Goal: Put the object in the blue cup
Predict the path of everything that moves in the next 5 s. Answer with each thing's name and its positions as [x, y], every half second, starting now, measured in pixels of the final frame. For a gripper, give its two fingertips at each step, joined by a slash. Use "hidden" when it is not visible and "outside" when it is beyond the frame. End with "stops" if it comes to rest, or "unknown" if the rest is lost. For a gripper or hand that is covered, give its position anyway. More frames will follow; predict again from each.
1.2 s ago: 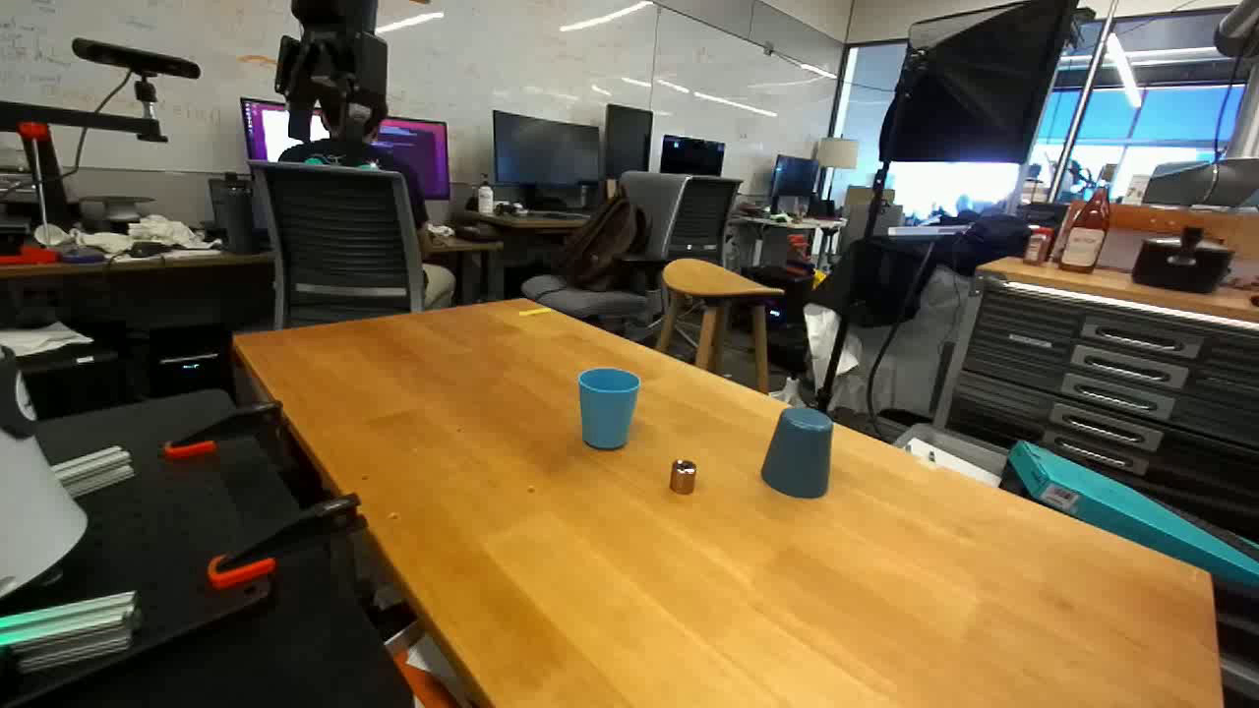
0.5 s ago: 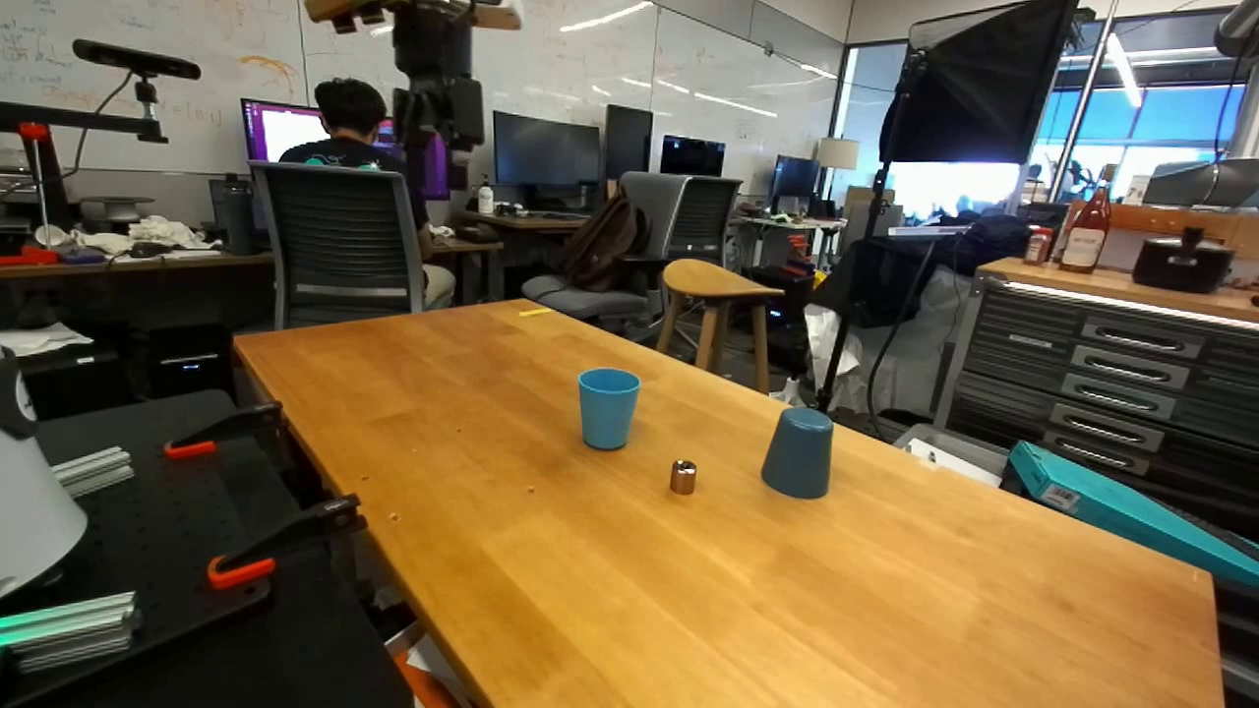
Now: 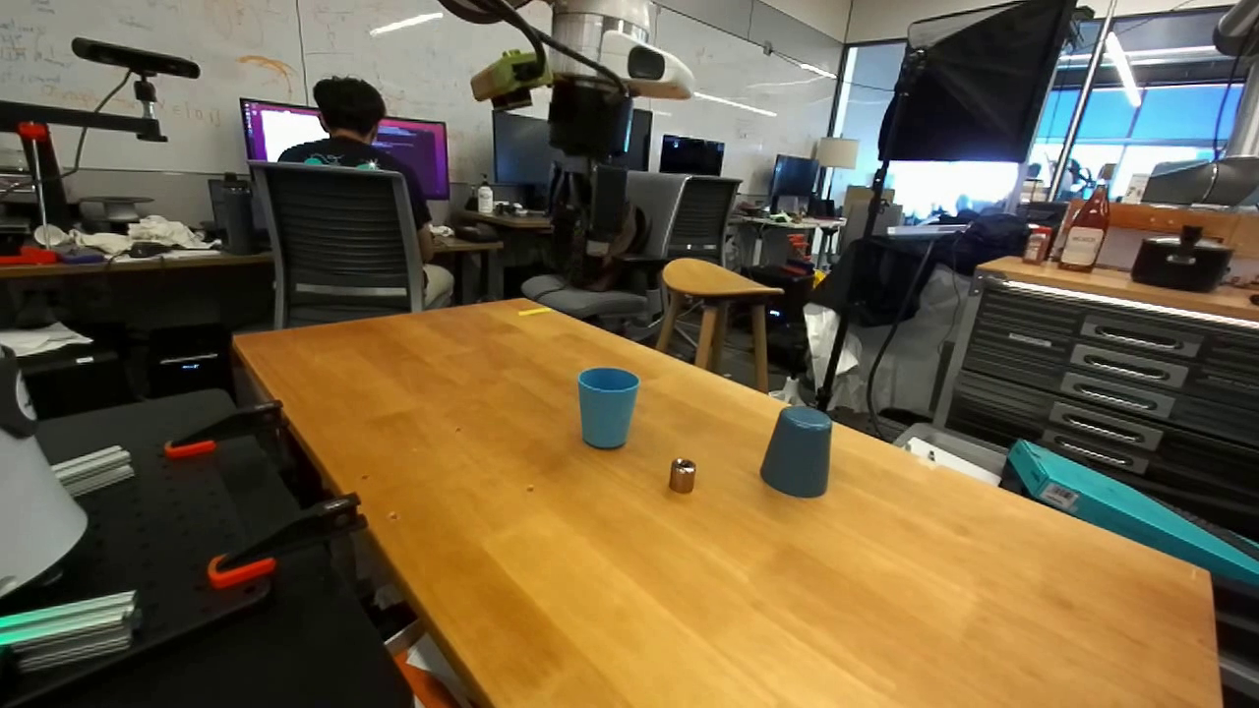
small shiny metal cylinder: [683, 476] [683, 476] [683, 476] [683, 476] [683, 476] [681, 471] [650, 397] [626, 338] hidden hidden hidden
gripper: [589, 282]/[561, 266] [592, 336]/[578, 317] [649, 400]/[647, 376] [673, 445]/[675, 417] [669, 491]/[674, 458] [682, 484]/[684, 468] [661, 454]/[661, 444] [616, 336]/[615, 329] [599, 335]/[598, 328] [597, 385]/[597, 376] [637, 384]/[634, 370]

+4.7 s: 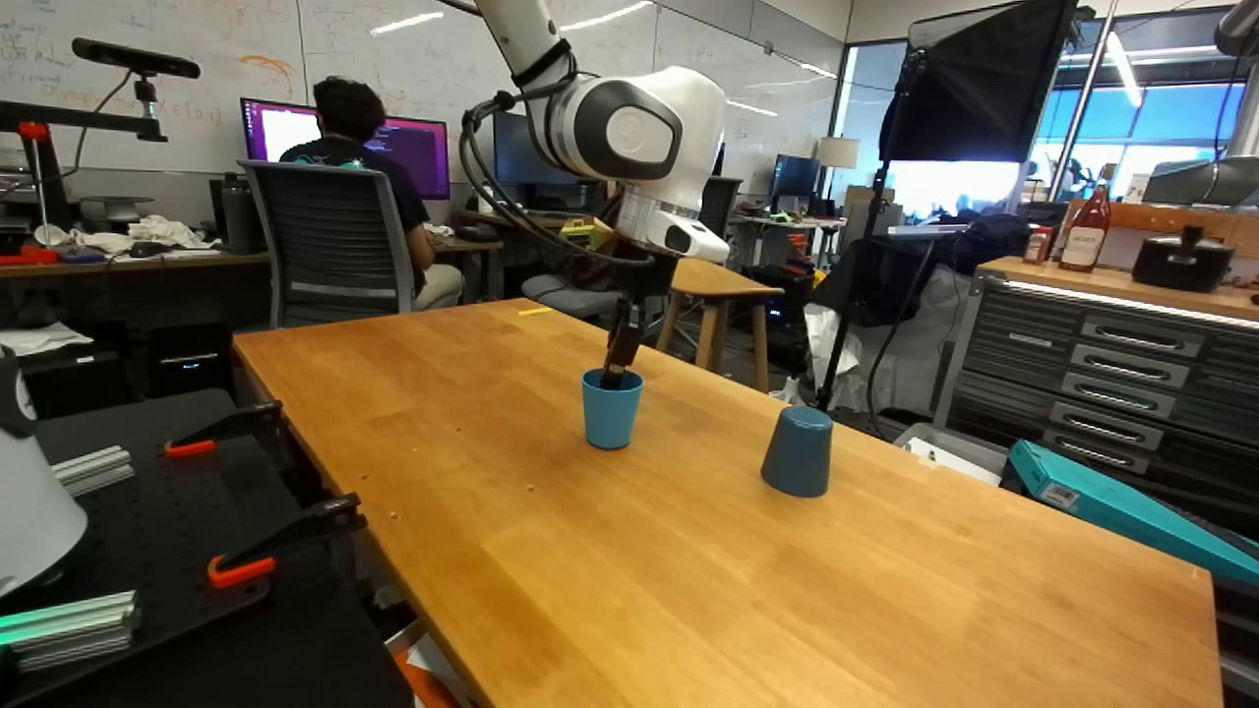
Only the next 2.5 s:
gripper: [610, 391]/[609, 383] [653, 367]/[650, 359] [614, 338]/[614, 337] [627, 269]/[620, 262] [639, 173]/[604, 181] [647, 131]/[606, 147]

